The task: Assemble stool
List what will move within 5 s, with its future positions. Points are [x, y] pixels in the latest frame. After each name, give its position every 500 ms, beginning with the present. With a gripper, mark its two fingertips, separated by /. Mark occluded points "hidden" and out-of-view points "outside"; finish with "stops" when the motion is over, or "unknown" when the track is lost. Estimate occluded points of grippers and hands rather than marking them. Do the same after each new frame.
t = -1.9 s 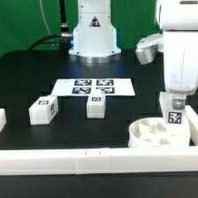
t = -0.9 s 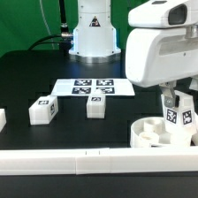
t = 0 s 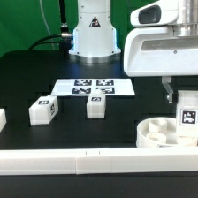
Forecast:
gripper: [178, 102]/outside [180, 100]/outside [186, 99]/[196, 102] [188, 99]/[196, 103] [189, 93]/outside [181, 94]/outside [182, 94]/outside [182, 97]/outside [185, 100]/outside [191, 102]/outside outside

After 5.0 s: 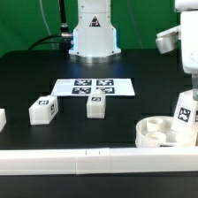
white stool leg: [189, 113] [189, 113] [189, 113] [189, 113] [189, 114] [188, 114] [184, 115] stops
round white stool seat: [166, 135] [166, 135] [166, 135] [166, 135] [166, 135] [164, 134] [160, 130] [162, 129] stops
gripper: outside outside/[194, 85] outside/[181, 90] outside/[179, 97] outside/[185, 99] [196, 103]/[187, 98] [182, 103]/[183, 98] [180, 103]/[190, 98] [166, 94]/[181, 87] [149, 87]/[167, 81] [113, 95]/[138, 89]

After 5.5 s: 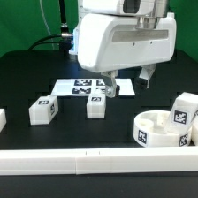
white stool leg: [96, 104] [96, 104] [96, 104] [96, 104] [96, 104] [96, 104] [96, 104] [96, 104] [96, 104] [97, 104] [102, 93]
gripper: [115, 95]/[139, 89] [84, 96]/[113, 92] [85, 96]/[118, 93] [72, 97]/[109, 97] [67, 103]/[102, 104] [71, 100]/[105, 99] [76, 99]/[109, 99] [78, 99]/[111, 100] [79, 105]/[110, 106] [86, 107]/[106, 108] [94, 99]/[110, 99]

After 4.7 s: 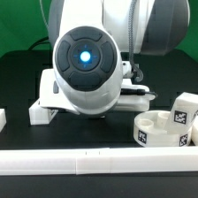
white stool leg: [97, 104] [106, 88] [114, 80] [122, 81] [131, 80] [135, 78] [138, 80] [140, 86] [145, 92] [148, 96] [148, 98]
gripper: [88, 107]/[104, 107] [97, 87]/[114, 87] [104, 81]/[122, 82] [114, 78]/[133, 79] [121, 82]/[140, 82] [126, 71]/[146, 71] [127, 73]/[148, 72] [128, 78]/[148, 78] [135, 88]/[155, 87] [138, 90]/[157, 90] [137, 94]/[157, 93]

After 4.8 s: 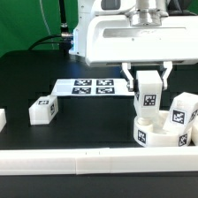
white stool leg: [182, 114] [179, 113] stops
round white stool seat: [162, 129] [161, 128] [159, 128] stops
white stool leg: [148, 96] [148, 100] [142, 99] [140, 99] stops
gripper: [138, 90]/[157, 90] [137, 94]/[156, 94] [134, 96]/[154, 95] [127, 83]/[164, 82] [126, 77]/[165, 76] [125, 81]/[164, 78] [125, 78]/[163, 75] [115, 78]/[153, 76] [116, 77]/[154, 78] [121, 76]/[154, 81] [125, 85]/[160, 90]

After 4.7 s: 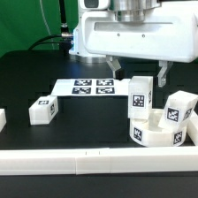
white stool leg: [178, 112] [177, 112] [177, 113] [177, 115] [173, 118] [164, 121] [152, 122] [156, 123] [157, 124] stops
round white stool seat: [158, 128] [158, 128] [159, 128] [162, 130] [165, 132] [165, 133] [165, 135] stops
white stool leg: [140, 99] [140, 99] [142, 99] [146, 100] [150, 101] [153, 100] [155, 102] [157, 103] stops
gripper: [123, 81]/[156, 86] [124, 87]/[159, 91] [129, 88]/[147, 90] [134, 87]/[149, 91] [140, 88]/[148, 93] [144, 87]/[147, 93] [153, 88]/[144, 94] [161, 80]/[148, 93] [160, 75]/[159, 87] [157, 75]/[181, 81] [149, 81]/[186, 80]

